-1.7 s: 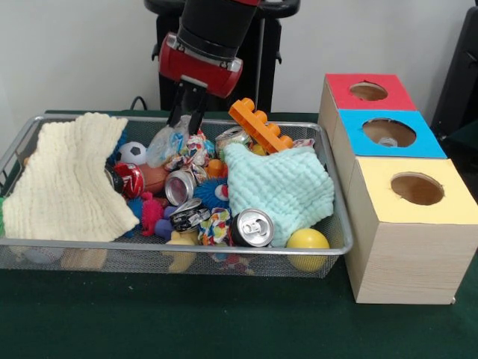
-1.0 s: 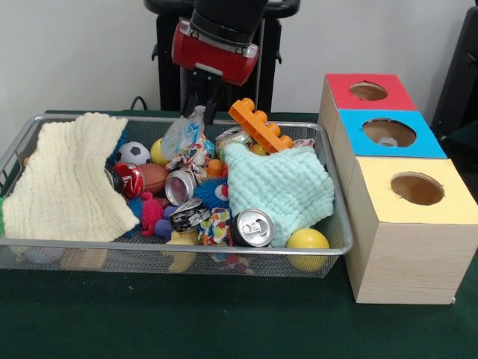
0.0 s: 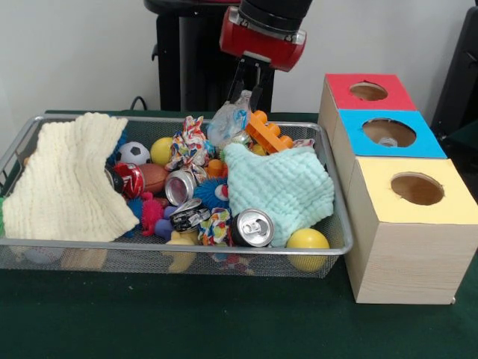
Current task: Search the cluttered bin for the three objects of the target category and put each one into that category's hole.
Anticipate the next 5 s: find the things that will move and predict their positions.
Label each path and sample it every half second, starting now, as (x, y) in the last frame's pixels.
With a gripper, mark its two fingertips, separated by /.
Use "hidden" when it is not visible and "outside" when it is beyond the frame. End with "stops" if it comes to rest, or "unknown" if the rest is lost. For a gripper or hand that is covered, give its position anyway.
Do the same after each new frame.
crushed clear plastic bottle: (229, 121) (245, 103) (266, 96) (293, 97) (338, 97) (366, 103) (373, 107) (379, 103) (395, 99) (406, 97) (410, 97)
gripper: (242, 106)/(235, 105) (255, 88)/(249, 86) (278, 81)/(271, 80) (312, 81)/(305, 79) (347, 79)/(341, 78) (379, 85)/(372, 83) (384, 89)/(378, 88) (391, 86)/(384, 85) (405, 80)/(399, 79) (419, 79)/(412, 78) (421, 79)/(415, 79)

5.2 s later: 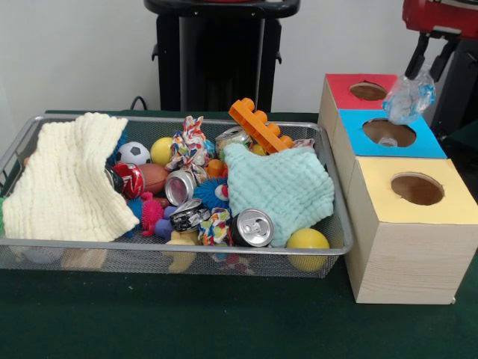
crushed clear plastic bottle: (410, 97) (405, 98) (400, 101) (401, 107) (401, 111) (403, 114) (400, 116) (392, 117) (386, 116) (388, 118) (395, 119)
gripper: (420, 80)/(413, 79) (414, 80)/(407, 79) (412, 84)/(405, 83) (413, 91)/(406, 90) (413, 93)/(406, 92) (415, 96)/(408, 95) (410, 99)/(403, 98) (400, 99)/(393, 98) (397, 99)/(391, 98) (400, 100)/(394, 100) (408, 102)/(402, 101)

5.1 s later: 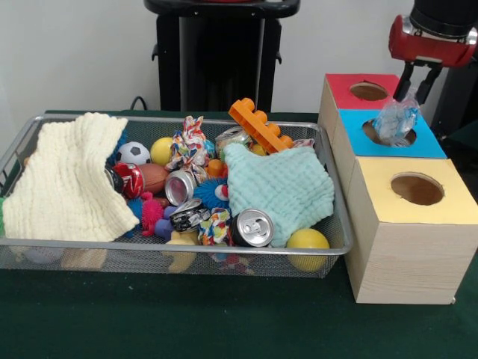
crushed clear plastic bottle: (397, 119) (401, 118) (399, 121) (396, 124) (392, 128) stops
gripper: (408, 102)/(402, 101) (412, 101)/(406, 101) (410, 103)/(404, 102) (406, 109)/(400, 109) (400, 113)/(393, 113) (397, 116)/(390, 115) stops

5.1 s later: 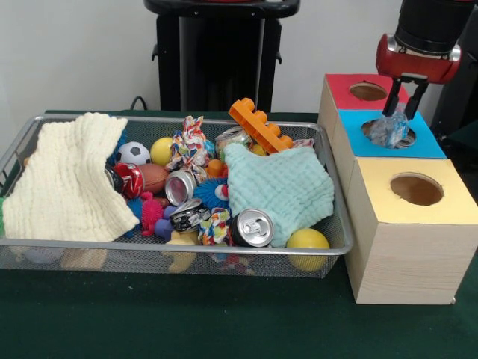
gripper: (397, 118)/(391, 117) (396, 117)/(390, 117) (394, 120)/(388, 119) (393, 121)/(387, 120) (393, 122)/(387, 121) (393, 123)/(387, 122) (393, 123)/(387, 122) (393, 123)/(387, 122) (391, 132)/(369, 129) (387, 141)/(362, 137) (387, 141)/(362, 137)

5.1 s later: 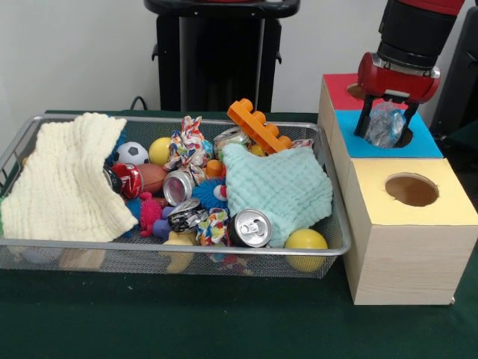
gripper: (387, 141)/(362, 137) (381, 140)/(360, 137) (371, 139)/(364, 138) (386, 142)/(361, 138) (386, 142)/(361, 138) (386, 141)/(361, 138) (387, 141)/(361, 137) (387, 140)/(361, 137) (387, 140)/(361, 137) (387, 139)/(361, 136) (385, 133)/(359, 130)

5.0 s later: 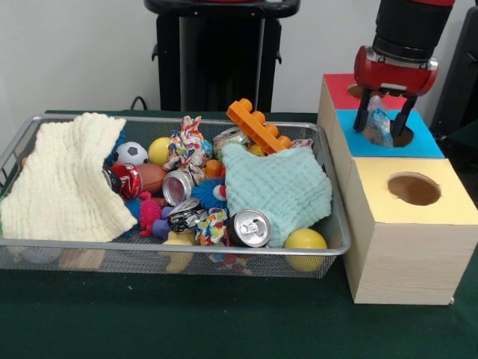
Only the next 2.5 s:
gripper: (387, 135)/(361, 131) (375, 127)/(349, 123) (373, 121)/(346, 117) (360, 121)/(332, 117) (354, 120)/(326, 116) (364, 118)/(336, 115)

